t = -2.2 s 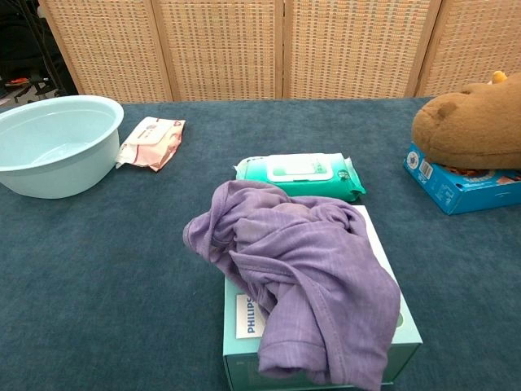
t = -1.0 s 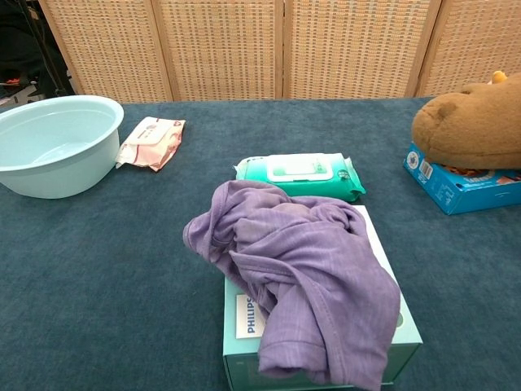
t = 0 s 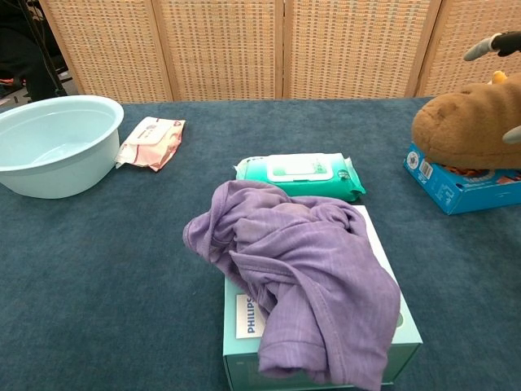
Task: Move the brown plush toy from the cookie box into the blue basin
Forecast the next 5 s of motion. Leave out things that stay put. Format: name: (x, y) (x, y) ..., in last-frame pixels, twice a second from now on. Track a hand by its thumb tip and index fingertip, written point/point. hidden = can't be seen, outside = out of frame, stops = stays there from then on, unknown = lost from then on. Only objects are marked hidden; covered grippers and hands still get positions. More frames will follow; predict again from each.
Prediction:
brown plush toy: (477, 124) (478, 127) (482, 135) (466, 109) (402, 68) (236, 86) (133, 129) (108, 167) (99, 197) (95, 201) (95, 201)
right robot hand: (504, 139)/(465, 58) (484, 152)/(456, 82) (476, 161)/(465, 92) (446, 130)/(436, 61) (371, 91)/(364, 19) (212, 111)/(192, 36) (146, 131)/(112, 47) (247, 104)/(217, 23) (372, 70)/(354, 0) outside outside

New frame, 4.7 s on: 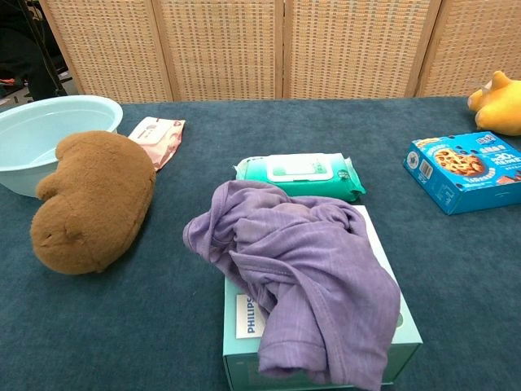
brown plush toy: (95, 201) (95, 201) (95, 201) (95, 201) (101, 200) (114, 195) (120, 191) (118, 151) (103, 73) (47, 49) (4, 78)
left robot hand: outside (0, 187)/(35, 143) (0, 195)/(60, 151) (0, 224)/(90, 187) (7, 228)/(121, 191) (47, 226)/(147, 187) (74, 209)/(155, 183) (76, 167)/(150, 136) (55, 91)/(133, 46) (2, 65)/(71, 16) outside

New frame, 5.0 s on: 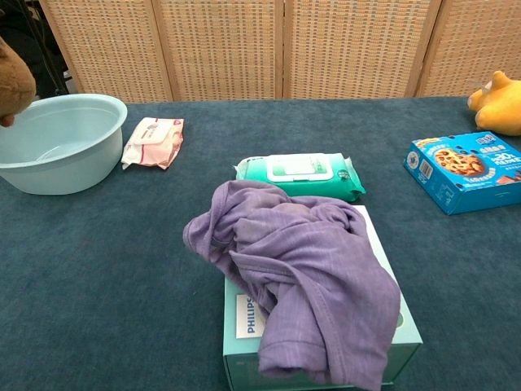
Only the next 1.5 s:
brown plush toy: (4, 78) (51, 129) stops

